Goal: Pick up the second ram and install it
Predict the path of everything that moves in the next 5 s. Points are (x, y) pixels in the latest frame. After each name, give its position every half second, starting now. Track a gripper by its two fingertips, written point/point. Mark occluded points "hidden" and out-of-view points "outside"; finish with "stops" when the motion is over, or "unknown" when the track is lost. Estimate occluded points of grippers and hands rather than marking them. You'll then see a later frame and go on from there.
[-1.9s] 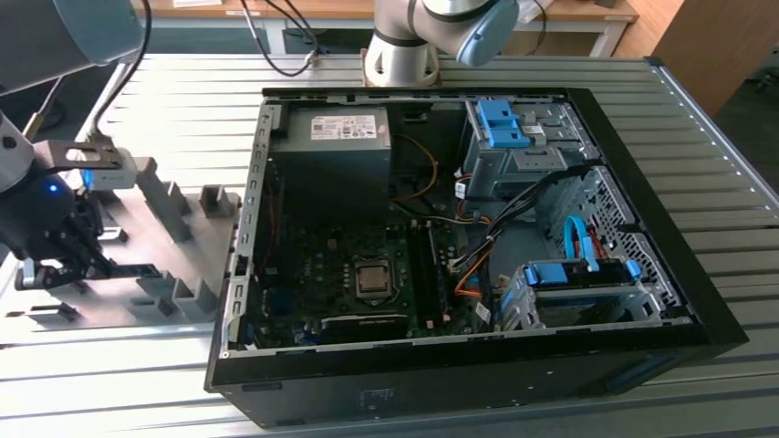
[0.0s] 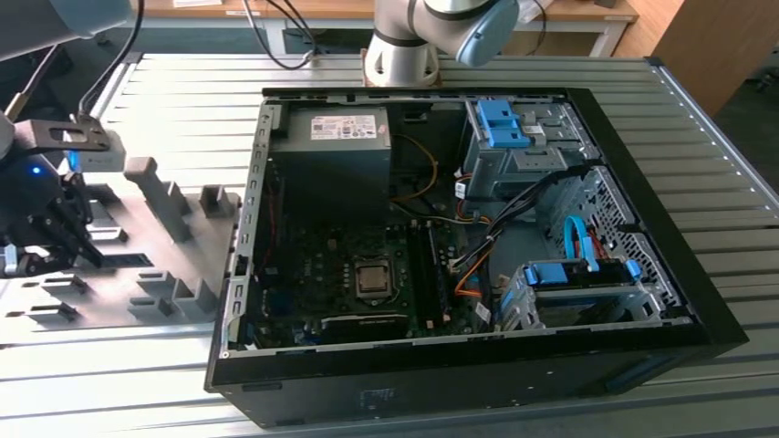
blue RAM stick: (91, 262) (88, 259) (86, 257) (82, 254) (78, 251) (73, 247) (70, 244) (66, 240) (62, 237) (57, 232) (52, 228)
gripper: (120, 263)/(119, 265) (118, 261)/(117, 264) (115, 258)/(114, 261) (112, 255)/(111, 258) (110, 253)/(108, 256) (106, 250)/(105, 253) (103, 246)/(102, 249) (99, 243)/(98, 246) (96, 240)/(95, 243) (92, 237)/(91, 240) (88, 233)/(87, 236)

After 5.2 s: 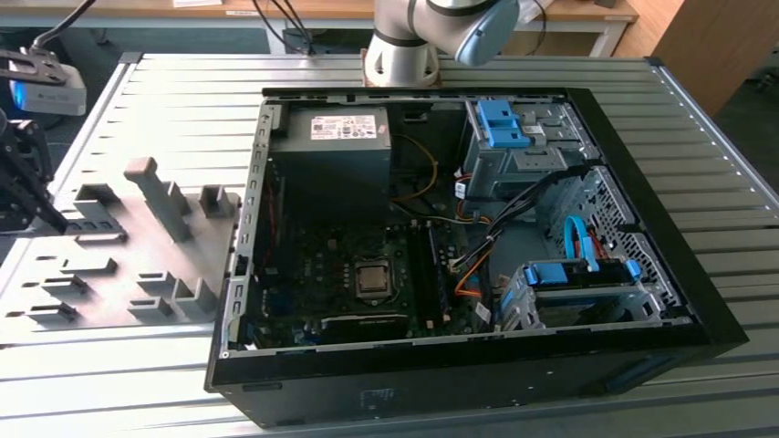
blue RAM stick: (50, 226) (45, 222) (40, 217) (33, 211) (27, 206) (21, 201) (13, 194) (6, 187) (0, 180) (0, 172) (0, 162)
gripper: (86, 231)/(85, 234) (81, 227)/(80, 230) (77, 222)/(75, 225) (71, 217)/(70, 221) (66, 213)/(65, 216) (61, 208)/(59, 211) (54, 201)/(52, 204) (46, 195)/(45, 198) (41, 189)/(39, 193) (33, 183)/(32, 186) (22, 172)/(20, 175)

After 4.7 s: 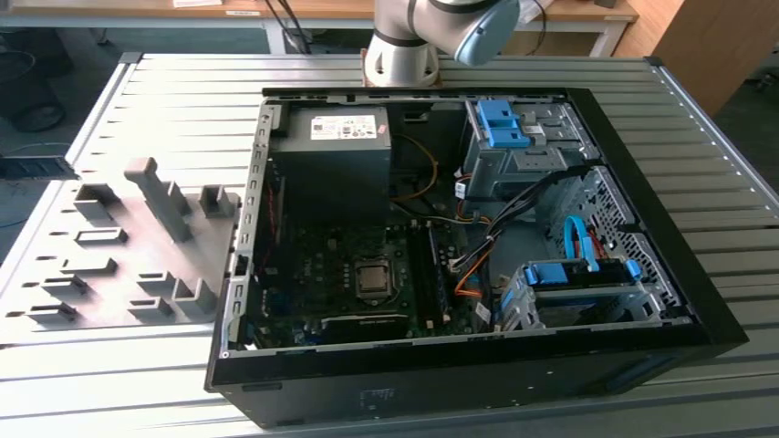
blue RAM stick: (0, 169) (0, 158) (0, 150) (0, 150) (0, 150) (0, 150) (1, 150) (10, 150) (23, 150) (38, 149) (54, 148)
gripper: (29, 179)/(27, 182) (17, 168)/(15, 171) (12, 163)/(10, 166) (12, 163)/(10, 166) (16, 162)/(14, 166) (30, 162)/(28, 165) (44, 161)/(42, 165) (56, 161)/(55, 164) (68, 160)/(66, 163) (82, 159)/(80, 163) (98, 159)/(96, 162)

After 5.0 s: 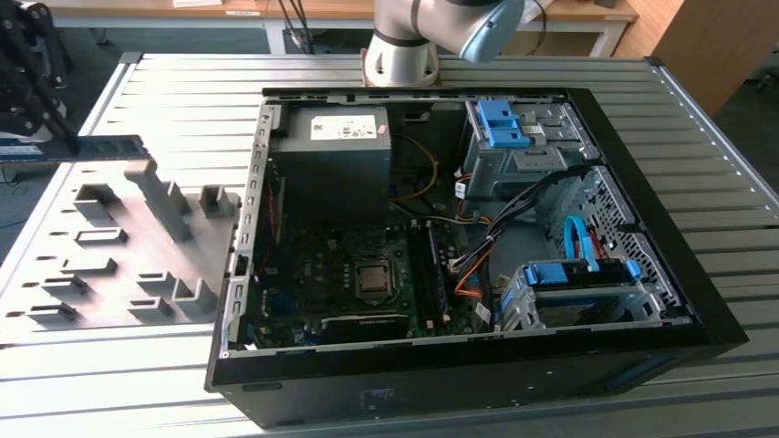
blue RAM stick: (54, 148) (69, 148) (82, 148) (96, 148) (112, 148) (129, 147) (145, 146) (163, 146) (181, 146) (196, 145) (211, 145)
gripper: (98, 159)/(96, 162) (111, 158)/(110, 161) (123, 158)/(122, 161) (136, 157)/(135, 160) (150, 156)/(149, 159) (163, 156)/(162, 159) (180, 155)/(179, 158) (198, 154)/(197, 157) (213, 153)/(212, 156) (228, 153)/(227, 156) (241, 152)/(241, 155)

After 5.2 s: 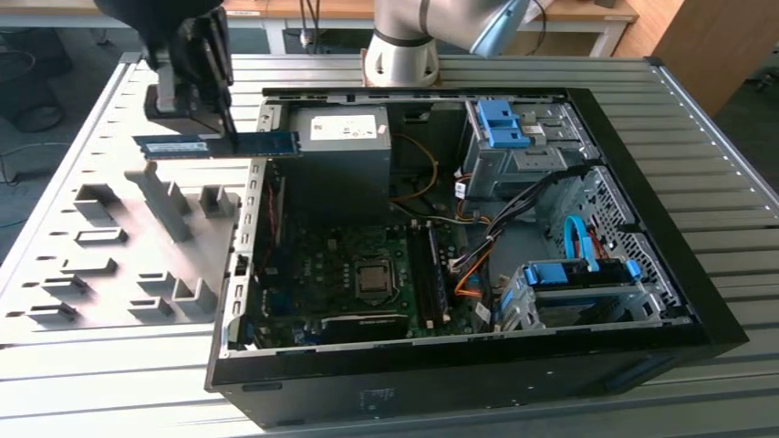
blue RAM stick: (217, 145) (232, 145) (248, 144) (266, 143) (283, 142) (301, 141) (316, 141) (329, 146) (344, 152) (359, 157) (372, 162)
gripper: (247, 152)/(246, 155) (260, 151)/(260, 154) (276, 150)/(275, 153) (292, 150)/(292, 153) (310, 148)/(310, 152) (326, 146)/(326, 149) (338, 145)/(338, 148) (349, 151)/(350, 154) (367, 155)/(367, 158) (381, 159)/(381, 162) (393, 163)/(393, 166)

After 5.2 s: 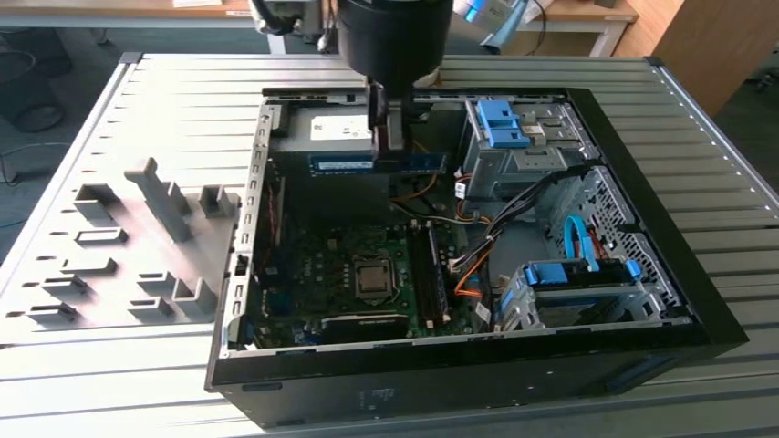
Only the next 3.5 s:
blue RAM stick: (377, 164) (387, 167) (392, 170) (396, 173) (399, 178) (403, 183) (405, 195) (405, 209)
gripper: (397, 165)/(397, 168) (405, 167)/(405, 170) (409, 169)/(409, 172) (412, 172)/(413, 175) (417, 176)/(418, 179) (422, 182)/(422, 185) (425, 195)/(426, 198) (426, 206)/(426, 209)

